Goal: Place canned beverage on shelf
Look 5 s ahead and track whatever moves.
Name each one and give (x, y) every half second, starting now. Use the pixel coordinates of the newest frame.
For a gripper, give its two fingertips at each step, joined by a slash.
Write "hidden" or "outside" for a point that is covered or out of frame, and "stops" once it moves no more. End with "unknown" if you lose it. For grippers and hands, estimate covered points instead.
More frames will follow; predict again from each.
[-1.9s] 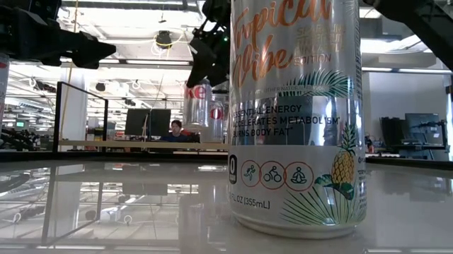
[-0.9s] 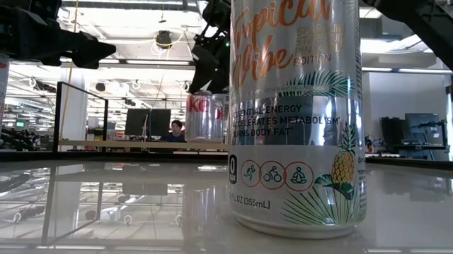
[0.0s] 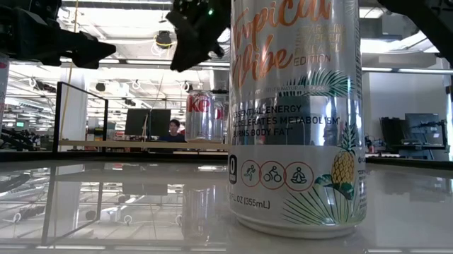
robot's left gripper: (114, 48)/(88, 40) (114, 47)/(87, 39) (114, 47)/(87, 39) (114, 47)/(87, 39) (114, 49)/(86, 41) (122, 44)/(107, 36) (124, 50)/(118, 37) (124, 49)/(117, 33) (124, 55)/(117, 39) (124, 58)/(117, 43) (123, 63)/(116, 48)
robot's right gripper: (175, 76)/(179, 77) (191, 97)/(191, 97) (211, 107)/(211, 107) (208, 105)/(208, 105) (241, 59)/(242, 59) (281, 77)/(282, 77) (295, 90)/(296, 91) (298, 102)/(298, 102) (279, 74)/(279, 75) (275, 6)/(270, 19) (245, 46)/(242, 58)

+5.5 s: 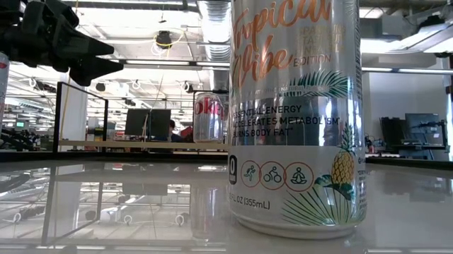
blue Red Bull can: hidden hidden (239, 116) (233, 111) (226, 106) (223, 106) (229, 122) stops
robot's left gripper: (123, 65)/(114, 51) (123, 67)/(114, 54) (123, 68)/(114, 54) (124, 64)/(115, 49) (124, 64)/(115, 50) (124, 65)/(115, 51) (125, 58)/(116, 42) (147, 39)/(139, 24) (208, 39)/(197, 27) (245, 69)/(235, 54) (252, 75)/(243, 59)
robot's right gripper: (241, 75)/(245, 86) (232, 96)/(238, 102) (236, 91)/(237, 94) (210, 52)/(204, 60) (223, 73)/(215, 80) (223, 68)/(213, 79) (229, 48)/(218, 63) (280, 36)/(272, 51) (292, 65)/(283, 72) (281, 69)/(277, 75) (274, 93)/(273, 92)

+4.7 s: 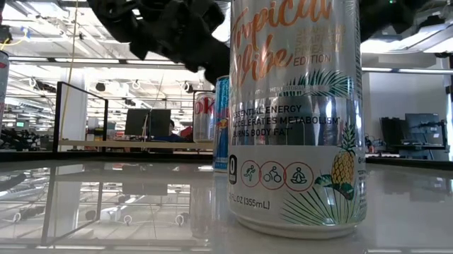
blue Red Bull can: (229, 124) (229, 124) (229, 124) (229, 124) (229, 124) (225, 116) (199, 67) (177, 87) (176, 107) (180, 117) (180, 119)
robot's left gripper: (253, 71)/(242, 54) (251, 80)/(243, 67) (249, 91)/(240, 80) (249, 96)/(241, 83) (248, 94)/(243, 85) (245, 86)/(240, 76) (205, 40)/(200, 30) (183, 72)/(182, 65) (184, 90)/(185, 86) (187, 102)/(186, 99) (187, 103)/(187, 99)
robot's right gripper: (276, 81)/(275, 84) (273, 92)/(275, 90) (273, 92)/(275, 91) (273, 92)/(275, 91) stops

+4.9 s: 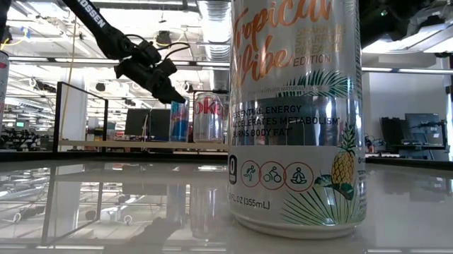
robot's left gripper: (187, 103)/(186, 99) (187, 104)/(186, 100) (190, 103)/(189, 98) (189, 83)/(188, 77) (191, 46)/(186, 34) (138, 7)/outside outside outside outside outside outside
robot's right gripper: (273, 96)/(275, 94) (273, 96)/(275, 94) (273, 96)/(275, 94) (273, 95)/(274, 94) (271, 92)/(273, 92) (271, 92)/(273, 92) (271, 92)/(273, 92) (270, 90)/(273, 91) (267, 85)/(274, 91) (265, 78)/(272, 84) (266, 79)/(272, 84)

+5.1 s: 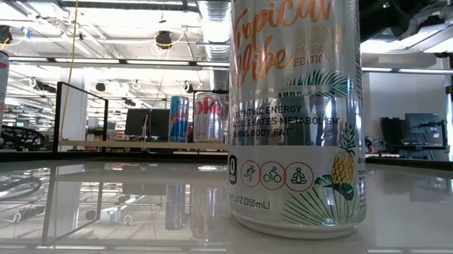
blue Red Bull can: hidden hidden hidden hidden hidden hidden hidden (52, 39) (147, 67) (162, 95) (164, 105)
robot's left gripper: outside outside outside outside outside outside outside (86, 6)/outside (154, 50)/(137, 43) (163, 80)/(151, 76) (163, 85)/(150, 81)

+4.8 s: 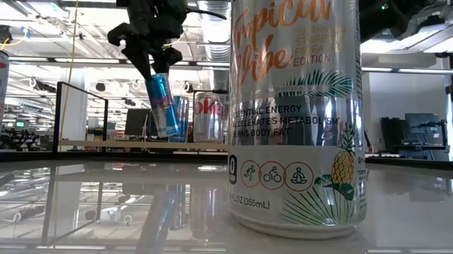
robot's left gripper: (165, 84)/(152, 80) (164, 85)/(152, 81) (169, 86)/(157, 83) (175, 84)/(165, 84) (165, 91)/(155, 88) (162, 91)/(151, 87) (166, 85)/(155, 80) (168, 94)/(158, 89) (169, 96)/(157, 90) (172, 96)/(160, 92) (176, 90)/(165, 87)

